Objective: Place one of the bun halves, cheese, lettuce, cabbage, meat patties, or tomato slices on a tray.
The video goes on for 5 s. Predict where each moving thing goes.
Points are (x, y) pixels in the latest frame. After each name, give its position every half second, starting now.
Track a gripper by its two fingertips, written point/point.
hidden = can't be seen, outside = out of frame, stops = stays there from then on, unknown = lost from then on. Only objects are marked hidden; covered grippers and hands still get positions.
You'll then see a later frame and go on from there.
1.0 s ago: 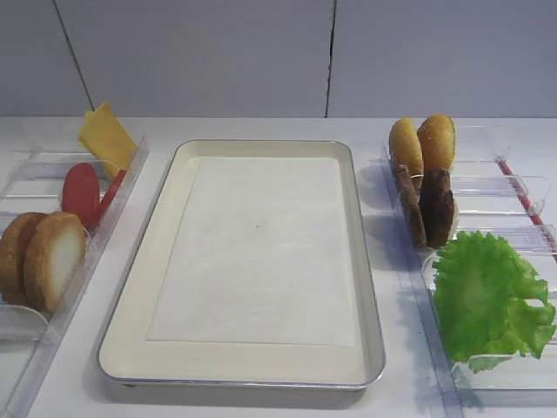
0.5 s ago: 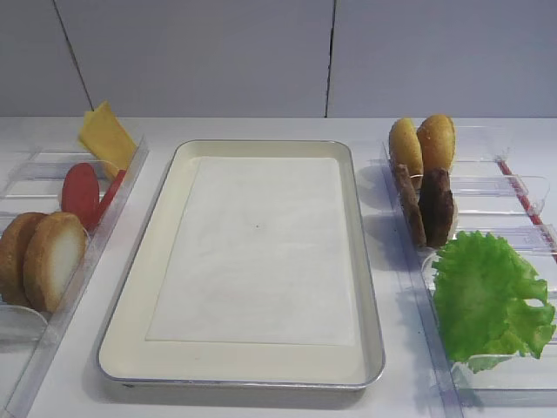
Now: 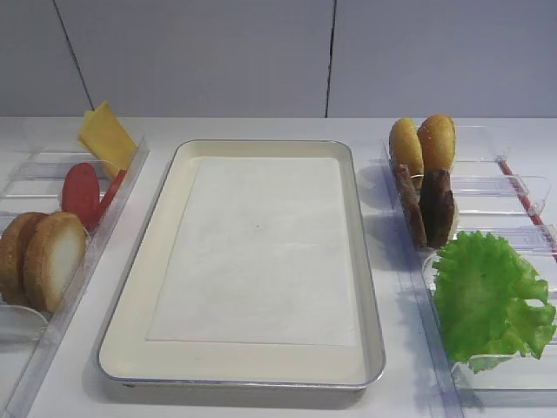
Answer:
bun half with pale cut face: (54, 261) (54, 261) (54, 261) (54, 261) (61, 248) (72, 228) (83, 208) (150, 201) (194, 221) (234, 246) (263, 264)
robot's left gripper: outside outside (18, 234)/(54, 236) (32, 237)/(68, 239) (43, 244)/(76, 245) (38, 245)/(50, 246) (58, 195)/(69, 196) (126, 185)/(136, 185) (213, 202)/(221, 199) (241, 238)/(249, 235) (244, 254)/(252, 251)

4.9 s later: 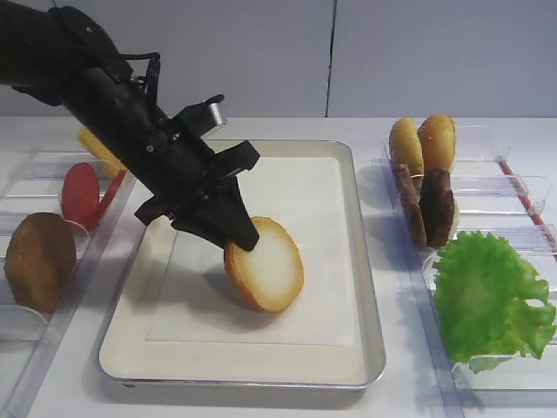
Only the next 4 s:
bun half with pale cut face: (264, 264) (261, 266) (250, 277) stops
robot's left gripper: (246, 252)/(254, 249) (238, 258)/(250, 254) (212, 248)/(238, 242) (178, 211)/(208, 210) (75, 145)/(111, 152) outside outside outside outside

